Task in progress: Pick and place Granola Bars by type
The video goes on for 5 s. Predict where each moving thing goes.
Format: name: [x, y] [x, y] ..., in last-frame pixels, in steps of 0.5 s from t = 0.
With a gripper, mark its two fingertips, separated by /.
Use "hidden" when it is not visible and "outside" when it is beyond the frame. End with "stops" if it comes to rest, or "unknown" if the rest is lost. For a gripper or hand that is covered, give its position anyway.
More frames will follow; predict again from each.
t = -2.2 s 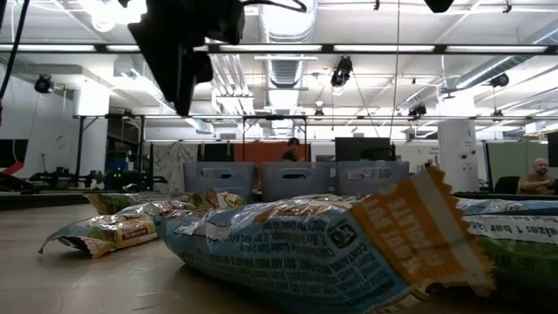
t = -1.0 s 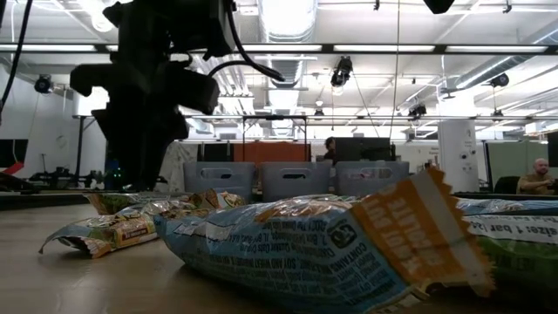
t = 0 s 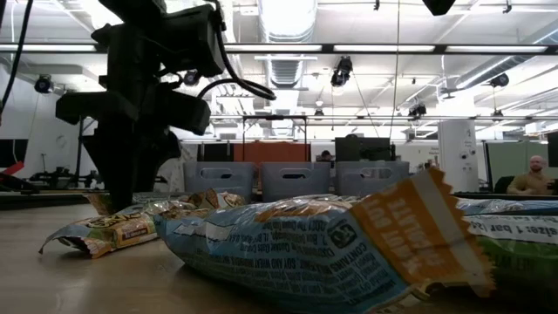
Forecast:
orange and green granola bar: [150, 206] [150, 206] [150, 206] [150, 206] [150, 206] [150, 206] [150, 205] [150, 204] [153, 198] [184, 172] [240, 133]
robot's left gripper: [136, 207]/[121, 206] [133, 210]/[118, 210] [133, 210]/[116, 210] [133, 210]/[116, 210] [125, 214]/[106, 213] [126, 214]/[108, 213] [121, 214]/[109, 213] [119, 214]/[112, 213] [122, 206]/[116, 205] [152, 183]/[147, 181] [220, 141]/[219, 138]

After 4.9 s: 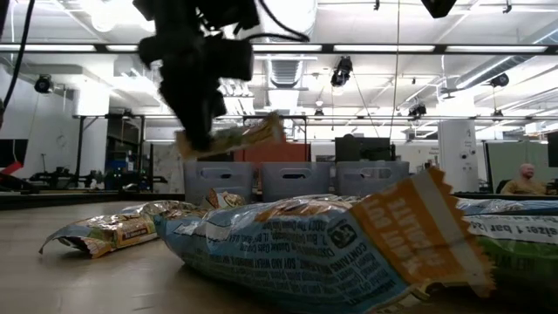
orange and green granola bar: [232, 140] [275, 106] [297, 83] [317, 71] [339, 71] [351, 78] [350, 88] [348, 101] [346, 110] stops
robot's left gripper: [206, 150]/[204, 148] [254, 119]/[254, 116] [282, 98]/[283, 95] [301, 87]/[303, 84] [337, 80]/[340, 77] [346, 90]/[349, 86] [347, 99]/[350, 94] [349, 109]/[353, 104] [346, 120]/[350, 115] stops

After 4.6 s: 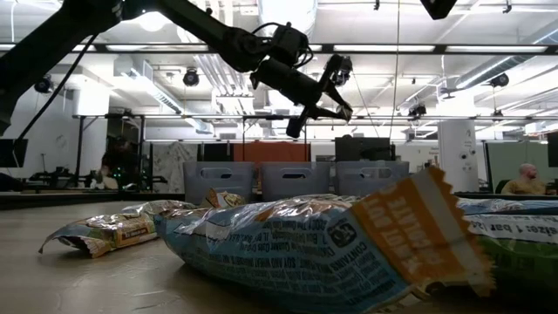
orange and green granola bar: [345, 111] [346, 108] [348, 108] [351, 113] [355, 118] [356, 123] [355, 129] [354, 134] [354, 143] [355, 155] hidden
robot's left gripper: [348, 116]/[351, 111] [347, 116]/[350, 111] [352, 104]/[354, 98] [364, 107]/[366, 101] [360, 123]/[363, 118] [360, 123]/[363, 118] [354, 133]/[358, 128] [354, 138]/[357, 133] [353, 138]/[357, 133] [352, 140]/[359, 130] [353, 143]/[360, 132]

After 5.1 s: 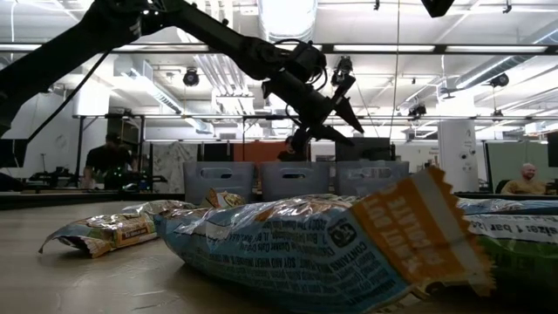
robot's left gripper: [354, 142]/[361, 131] [356, 139]/[360, 133] [357, 114]/[358, 114] [354, 54]/[354, 54] [347, 43]/[347, 43] [342, 10]/[342, 10] outside outside outside outside outside
robot's right gripper: outside outside outside outside outside outside outside outside outside [404, 4]/[404, 4] [412, 48]/[412, 48]

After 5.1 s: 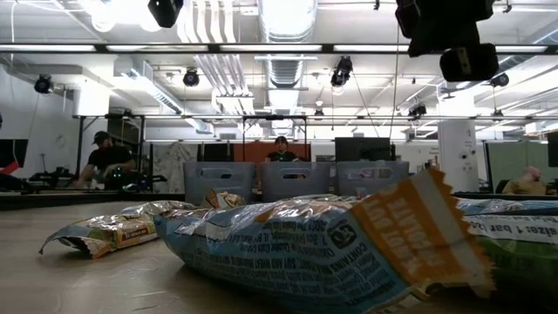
robot's right gripper: [412, 55]/[412, 55] [428, 72]/[435, 85] [439, 92]/[459, 119] [433, 113]/[458, 138] [443, 153]/[469, 171] [454, 184]/[482, 195] [458, 196]/[489, 203] [458, 195]/[486, 203] [454, 191]/[484, 199] [420, 129]/[451, 145] [435, 106]/[471, 120]

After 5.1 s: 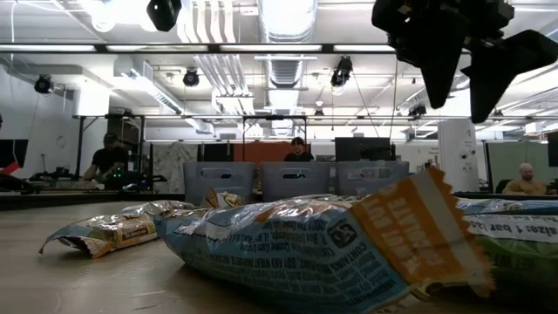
blue granola bar: [520, 215] [520, 215] [520, 215] [520, 215] [520, 215] [520, 215] [520, 215] [521, 213] [522, 211] [516, 183] [473, 129]
robot's right gripper: [439, 110]/[476, 123] [458, 141]/[495, 149] [456, 178]/[486, 179] [466, 185]/[496, 184] [472, 208]/[499, 203] [473, 219]/[498, 217] [483, 223]/[501, 220] [487, 222]/[497, 221] [488, 222]/[495, 221] [479, 195]/[485, 196] [438, 138]/[444, 141]

